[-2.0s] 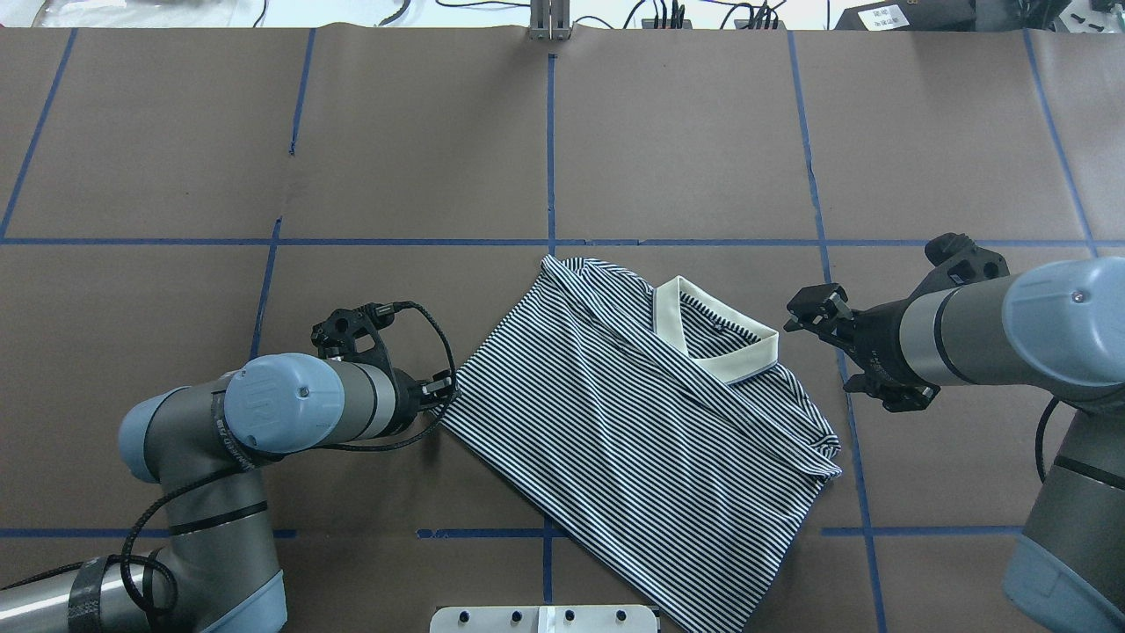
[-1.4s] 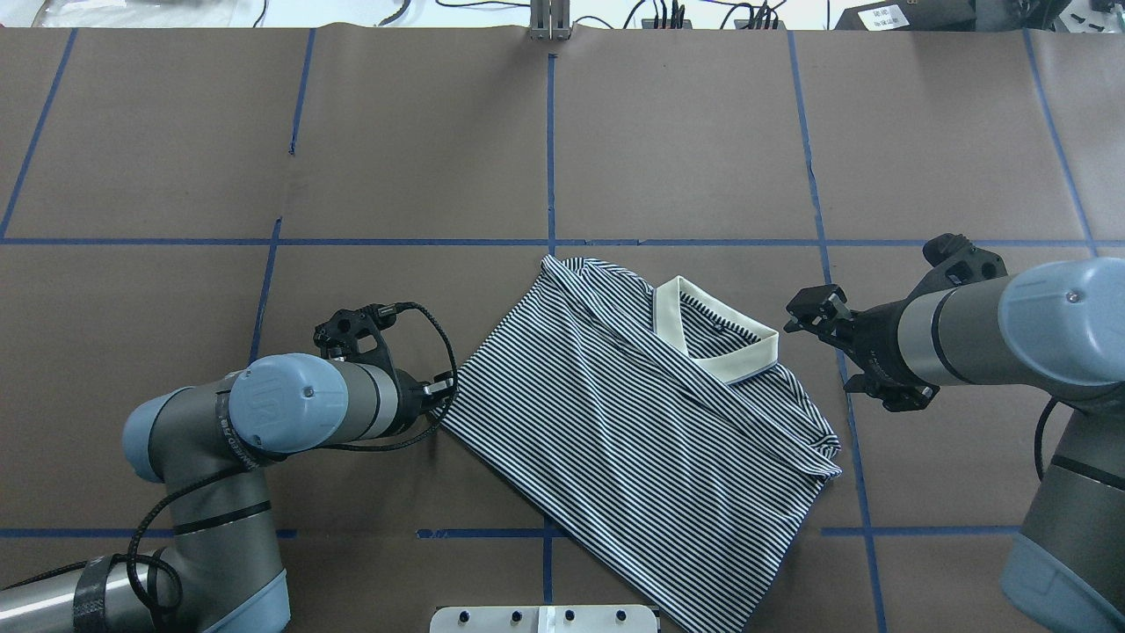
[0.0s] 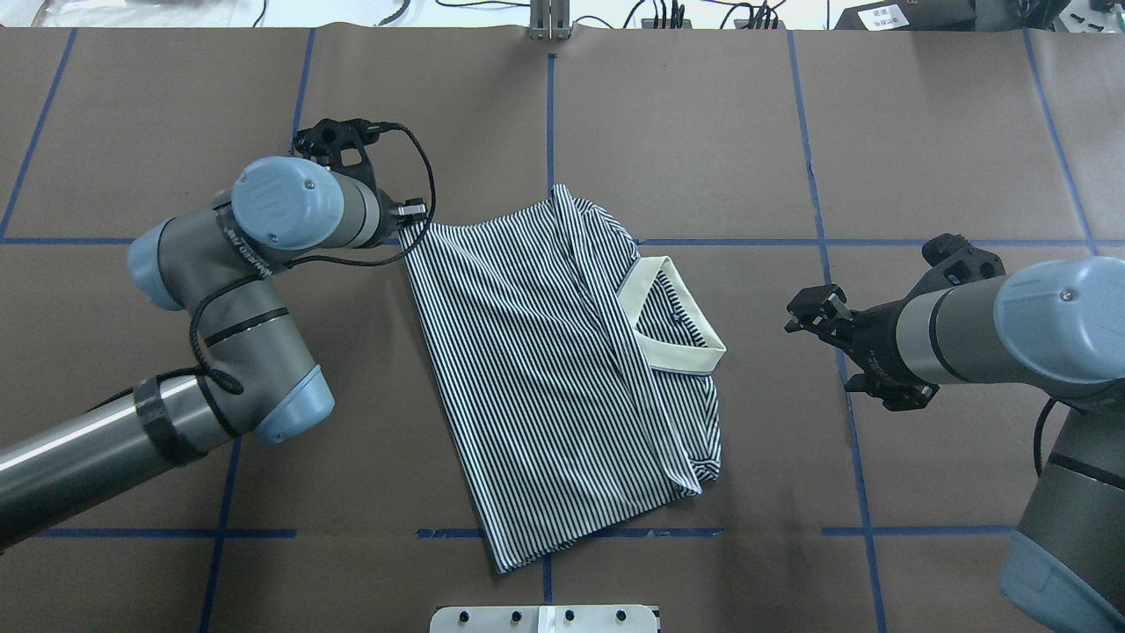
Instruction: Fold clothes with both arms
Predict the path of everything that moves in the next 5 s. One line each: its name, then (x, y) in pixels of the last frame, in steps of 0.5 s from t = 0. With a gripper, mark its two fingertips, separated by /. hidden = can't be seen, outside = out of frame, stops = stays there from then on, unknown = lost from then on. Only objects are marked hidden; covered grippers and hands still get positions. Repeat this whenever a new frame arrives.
striped shirt with white collar: (562, 366) (525, 325) (503, 301) stops
robot's left gripper: (398, 217)/(399, 216) (384, 123)/(386, 122) (336, 126)/(376, 121) (297, 162)/(339, 155) (299, 168)/(341, 160) (300, 170)/(341, 161) (302, 174)/(344, 165) (303, 175)/(344, 166) (304, 174)/(345, 165) (298, 177)/(340, 167) (291, 181)/(332, 171)
robot's right gripper: (792, 327)/(847, 381) (787, 327)/(842, 381) (732, 320)/(786, 372) (623, 363)/(690, 395) (569, 407)/(639, 415) (553, 431)/(622, 428) (544, 433)/(611, 428) (566, 437)/(631, 430) (642, 426)/(709, 413) (642, 417)/(709, 401) (572, 397)/(637, 385)

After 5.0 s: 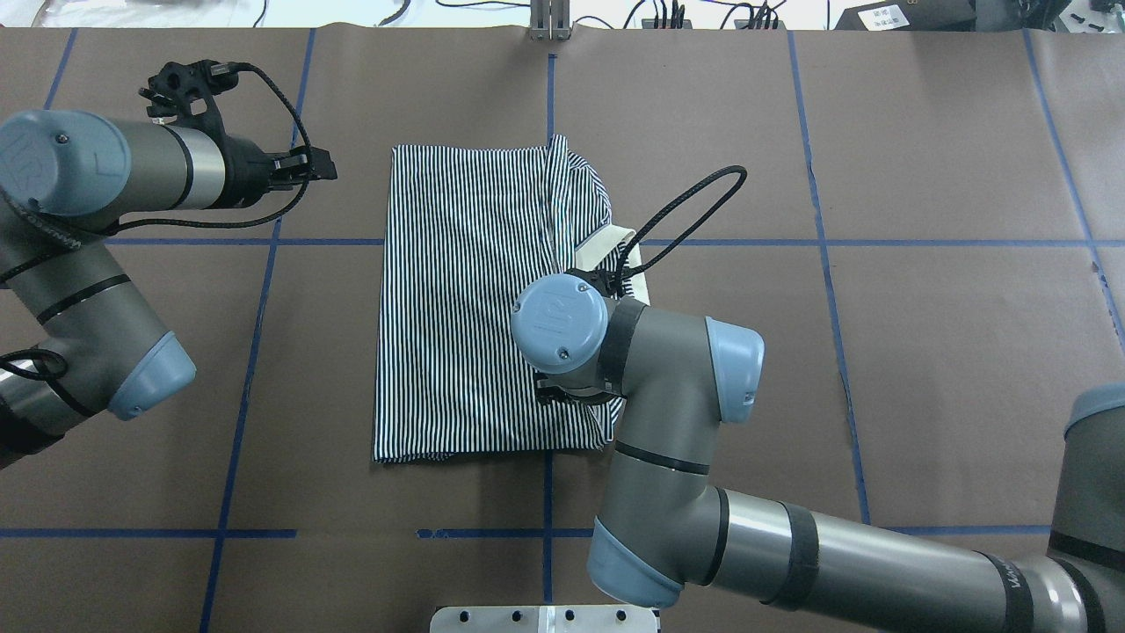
robot's left gripper: (292, 181)/(333, 171) (290, 182)/(331, 172) (290, 183)/(331, 173) (290, 184)/(331, 174) (274, 196)/(314, 187) (259, 204)/(299, 195) stops
robot's right gripper: (574, 398)/(640, 385) (568, 395)/(632, 383) (599, 373)/(662, 360) (646, 358)/(710, 343) (594, 318)/(658, 306) (547, 306)/(609, 298) (542, 327)/(604, 318) (555, 324)/(616, 315) (595, 304)/(656, 294) (662, 298)/(723, 284) (613, 258)/(675, 247)

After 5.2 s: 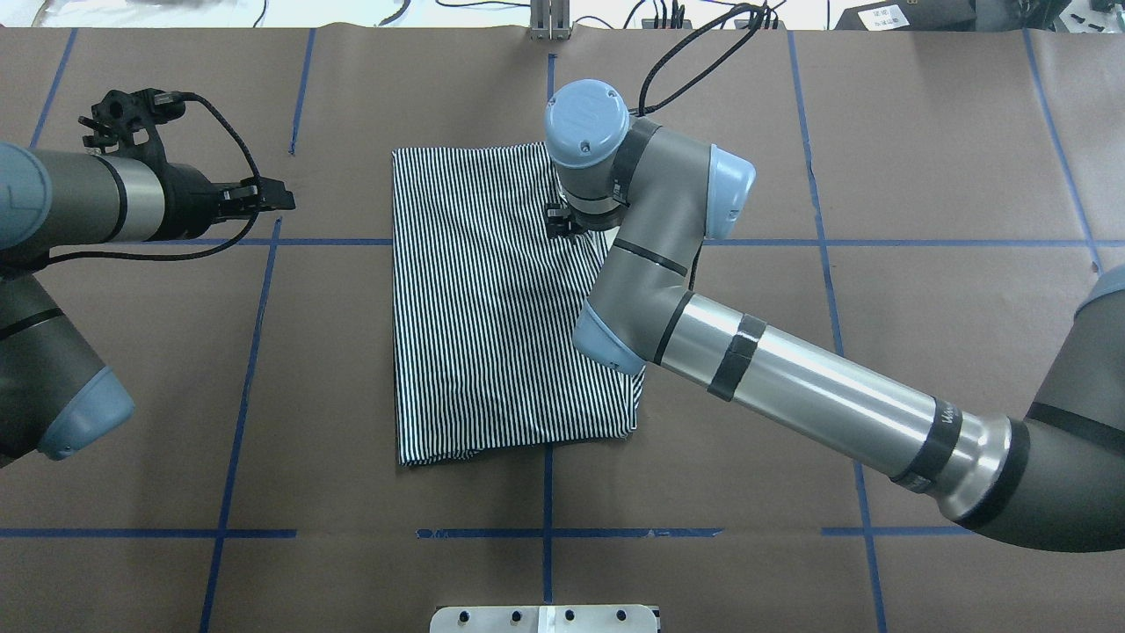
robot's right gripper: (574, 238)/(635, 231) (557, 226)/(616, 220) (613, 178)/(672, 170) (606, 195)/(668, 200) (598, 290)/(653, 319) (609, 360)/(650, 390) (610, 373)/(649, 403) (610, 380)/(646, 408) (611, 391)/(641, 413) (612, 397)/(639, 417) (616, 405)/(628, 414)

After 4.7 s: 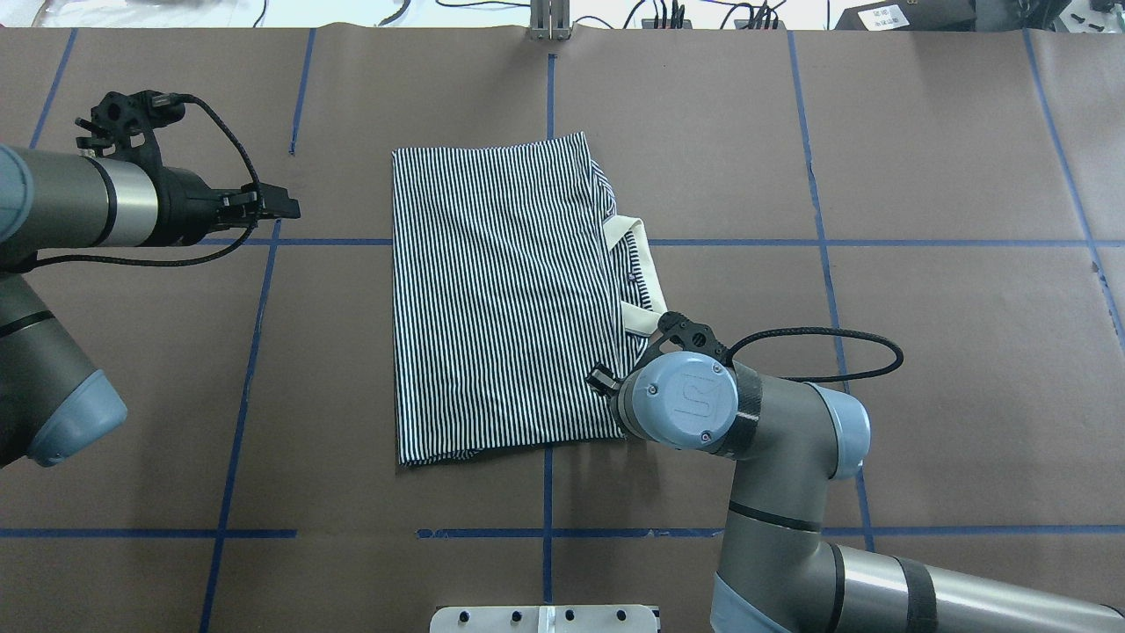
striped shirt with white collar: (517, 301) (517, 301) (521, 312) (526, 325) (530, 335) (533, 336) stops
robot's left gripper: (258, 218)/(297, 209) (258, 220)/(297, 211) (261, 220)/(300, 210) (313, 271)/(351, 253) (379, 395)/(419, 371) (393, 468)/(435, 448) (393, 490)/(432, 473) (404, 492)/(423, 483) (405, 493)/(423, 485) (409, 492)/(418, 488) (426, 491)/(427, 490)
robot's right gripper: (613, 399)/(637, 417) (619, 409)/(621, 411) (619, 409)/(621, 410) (620, 434)/(622, 436) (627, 443)/(629, 444) (630, 445)/(632, 446) (629, 445)/(631, 446) (629, 445)/(631, 447) (629, 445)/(631, 447) (629, 445)/(631, 447) (638, 460)/(641, 461)

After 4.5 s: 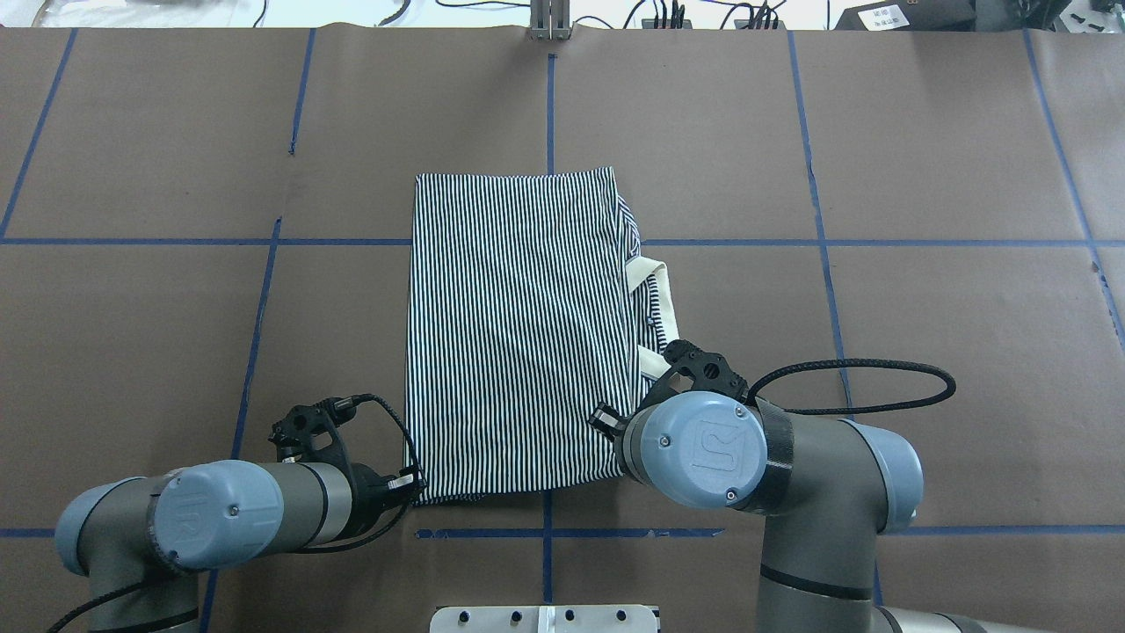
striped shirt with white collar: (533, 336) (540, 331) (547, 327) (555, 322) (552, 313) stops
robot's left gripper: (411, 492)/(417, 489) (426, 491)/(427, 491) (428, 443)/(429, 443) (434, 318)/(435, 318) (435, 240)/(437, 240) (408, 189)/(436, 180) (434, 199)/(452, 193) (515, 263)/(515, 263) (525, 269)/(525, 269) (526, 245)/(526, 245) (485, 184)/(485, 184)
robot's right gripper: (629, 445)/(631, 447) (641, 464)/(643, 465) (669, 454)/(671, 455) (640, 315)/(642, 316) (621, 243)/(623, 245) (617, 168)/(656, 200) (643, 162)/(692, 202) (673, 165)/(724, 204) stops

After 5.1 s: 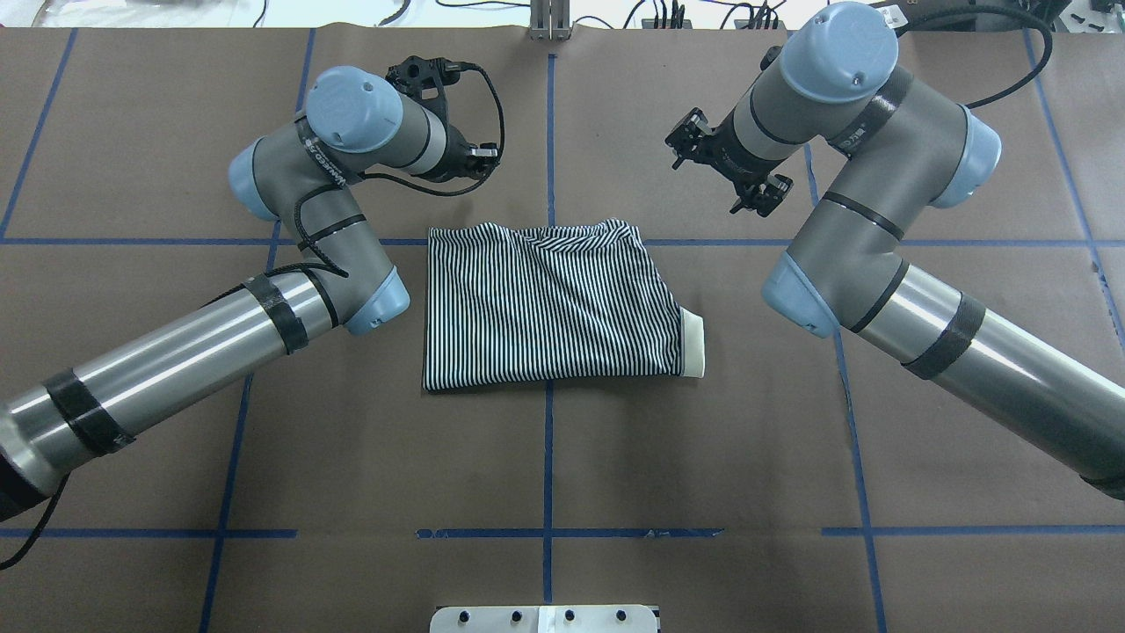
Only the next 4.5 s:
robot's left gripper: (479, 173)/(479, 173) (450, 163)/(451, 163) (278, 143)/(278, 143) (39, 66)/(39, 66) outside outside outside outside outside outside
robot's right gripper: (679, 166)/(732, 206) (696, 169)/(750, 210) (840, 172)/(904, 197) (1055, 151)/(1123, 160) outside outside outside outside stops

